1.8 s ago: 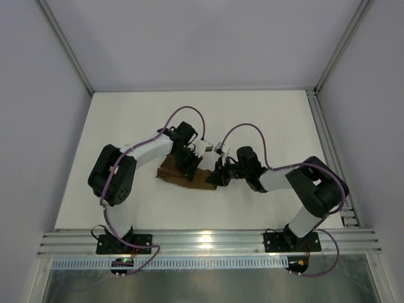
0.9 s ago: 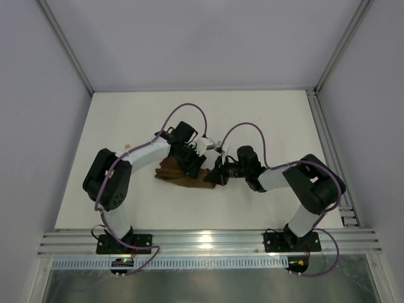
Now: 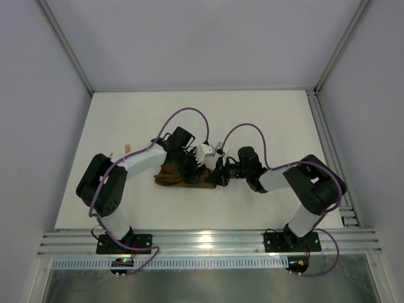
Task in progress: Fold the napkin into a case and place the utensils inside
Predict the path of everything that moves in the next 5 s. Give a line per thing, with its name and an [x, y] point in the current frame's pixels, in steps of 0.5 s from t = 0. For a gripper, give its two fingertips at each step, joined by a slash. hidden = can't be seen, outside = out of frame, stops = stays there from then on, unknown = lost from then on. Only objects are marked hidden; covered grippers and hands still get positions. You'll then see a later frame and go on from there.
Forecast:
robot's left gripper: [195, 173]/[199, 184] [195, 179]/[195, 179] [193, 182]/[193, 182] [193, 182]/[194, 182] [194, 182]/[194, 182] [194, 180]/[194, 181] [193, 178]/[193, 179] [192, 180]/[193, 180] [192, 180]/[193, 181] [192, 179]/[193, 180] [195, 176]/[195, 176]
robot's right gripper: [205, 180]/[205, 180] [205, 182]/[207, 178] [206, 172]/[209, 169] [207, 177]/[211, 174] [209, 180]/[213, 176] [211, 178]/[211, 178] [211, 175]/[211, 175] [209, 172]/[213, 169] [208, 178]/[210, 176] [210, 177]/[210, 177] [210, 175]/[210, 175]

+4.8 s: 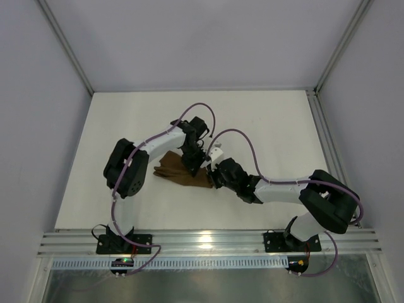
brown napkin: [181, 170] [181, 172] [183, 170] [190, 166] [190, 168] [191, 169] [193, 169] [195, 169] [195, 171] [194, 180] [195, 181]
robot's left gripper: [194, 176]/[195, 176] [193, 180]/[193, 180] [196, 178]/[197, 179] [200, 173]/[201, 175] [202, 175]/[202, 175] [204, 176]/[204, 177] [206, 177]/[207, 177] [208, 176]/[210, 177] [189, 150]/[194, 154] [182, 166]/[185, 169] [177, 185]/[180, 188]
robot's right gripper: [208, 174]/[208, 174] [210, 173]/[210, 173] [209, 174]/[209, 174] [209, 174]/[209, 174] [213, 173]/[213, 173] [213, 172]/[214, 172] [213, 177]/[220, 173] [215, 174]/[216, 174] [218, 174]/[218, 174] [211, 172]/[211, 172] [205, 159]/[205, 159]

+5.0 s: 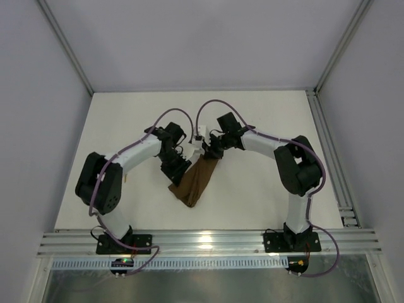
brown napkin: [195, 181] [194, 181] [192, 179] [191, 175] [191, 175] [191, 175] [191, 175] [192, 174] [193, 173] [199, 173] [203, 183]
robot's left gripper: [175, 182]/[178, 185] [180, 168]/[190, 176] [189, 173]/[201, 187] [193, 181]/[193, 182] [193, 180]/[194, 181] [194, 180]/[195, 182] [194, 180]/[196, 181] [194, 180]/[196, 181] [188, 169]/[195, 175] [172, 173]/[179, 180] [166, 163]/[174, 171]
robot's right gripper: [204, 158]/[204, 158] [207, 161]/[207, 161] [205, 159]/[205, 159] [205, 161]/[208, 155] [220, 139]/[235, 125] [222, 157]/[235, 157] [206, 171]/[218, 175] [205, 169]/[209, 171] [211, 168]/[211, 168] [213, 163]/[213, 163] [204, 172]/[204, 172]

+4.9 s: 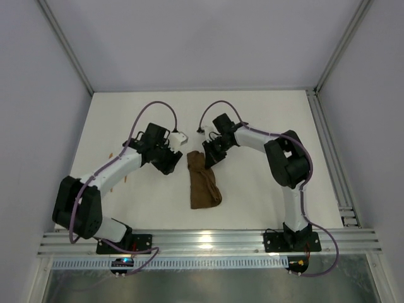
brown napkin: [203, 182] [202, 188] [202, 189] [201, 188] [201, 188] [202, 188] [203, 190] [203, 191] stops
robot's left gripper: [166, 164]/[173, 171] [170, 171]/[178, 179] [176, 165]/[184, 172] [178, 161]/[187, 168] [184, 166]/[185, 166] [187, 166]/[187, 166] [186, 168]/[186, 168] [186, 169]/[186, 169] [186, 169]/[187, 170] [180, 162]/[183, 164] [181, 169]/[185, 174]
robot's right gripper: [206, 168]/[206, 168] [199, 174]/[199, 174] [197, 172]/[199, 170] [197, 171]/[198, 169] [197, 171]/[199, 168] [206, 165]/[212, 158] [193, 174]/[198, 163] [189, 183]/[192, 171] [193, 177]/[194, 174] stops

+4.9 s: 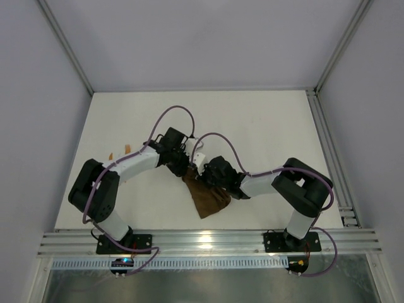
brown napkin: [206, 193] [206, 193] [204, 191] [194, 191] stops
robot's left gripper: [181, 169]/[185, 174] [183, 171]/[184, 172] [186, 170]/[186, 170] [182, 168]/[182, 168] [180, 166]/[180, 167] [180, 166]/[182, 167] [176, 161]/[180, 163] [179, 163]/[186, 167] [182, 168]/[183, 168] stops
robot's right gripper: [196, 176]/[196, 176] [197, 177]/[197, 176] [194, 173]/[194, 172] [188, 175]/[188, 175] [189, 175]/[189, 175] [187, 173]/[187, 173] [190, 174]/[190, 174] [190, 174]/[190, 174] [188, 176]/[192, 173] [184, 172]/[188, 166] [184, 177]/[187, 171]

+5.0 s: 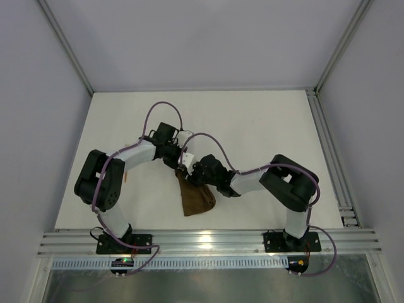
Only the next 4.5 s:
robot's left gripper: [182, 168]/[183, 169] [182, 168]/[183, 169] [175, 161]/[179, 164] [176, 167]/[180, 170] [177, 171]/[179, 171] [182, 168]/[183, 168] [180, 166]/[180, 166] [181, 165]/[182, 165] stops
robot's right gripper: [184, 177]/[187, 170] [183, 172]/[184, 171] [184, 171]/[184, 171] [186, 171]/[186, 171] [186, 171]/[186, 171] [186, 170]/[186, 170] [183, 166]/[184, 166] [184, 164]/[184, 164] [183, 162]/[183, 162] [180, 163]/[185, 161]

